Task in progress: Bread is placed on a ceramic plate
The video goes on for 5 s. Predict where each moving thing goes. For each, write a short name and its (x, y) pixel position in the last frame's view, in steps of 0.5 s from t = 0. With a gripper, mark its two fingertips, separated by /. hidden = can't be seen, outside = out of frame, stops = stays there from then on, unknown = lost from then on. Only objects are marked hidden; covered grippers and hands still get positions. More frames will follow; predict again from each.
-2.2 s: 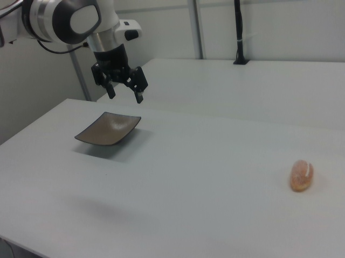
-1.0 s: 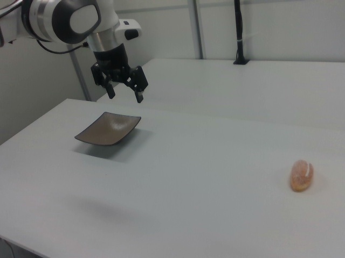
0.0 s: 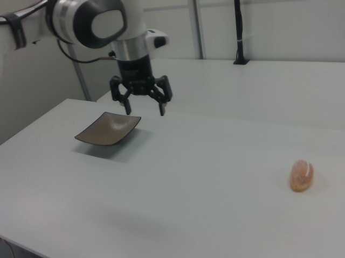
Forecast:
small bread roll: (302, 176) (302, 176) (302, 176) (302, 176) (302, 176) (302, 176) (302, 176) (302, 175) (298, 161) (273, 136) (223, 121)
gripper: (162, 114)/(131, 114) (214, 111)/(183, 111) (265, 127)/(234, 127) (296, 148)/(267, 148) (313, 164)/(284, 162) (316, 173)/(288, 169) (315, 176)/(290, 172) (309, 176)/(296, 174) (306, 163)/(294, 162) (280, 138)/(268, 136) (227, 114)/(215, 112)

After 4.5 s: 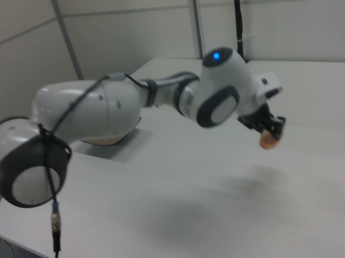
small bread roll: (272, 134) (220, 120) (168, 105) (140, 104) (127, 111) (114, 118) (110, 124) (110, 129) stops
gripper: (277, 137)/(266, 135) (224, 113)/(212, 111) (172, 103)/(161, 101) (130, 100)/(121, 98) (118, 107)/(110, 106) (116, 114)/(109, 114) (113, 124)/(106, 124) (114, 131)/(107, 132) (116, 129)/(101, 128) (112, 104)/(98, 102) (108, 93)/(97, 86)

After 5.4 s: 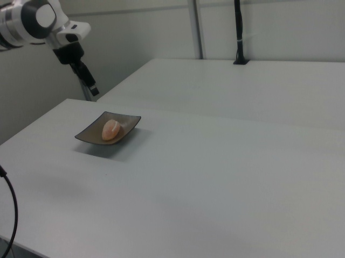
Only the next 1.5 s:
gripper: (97, 94)/(89, 85) (93, 99)/(82, 89) (114, 100)/(91, 94) (121, 101)/(96, 98)

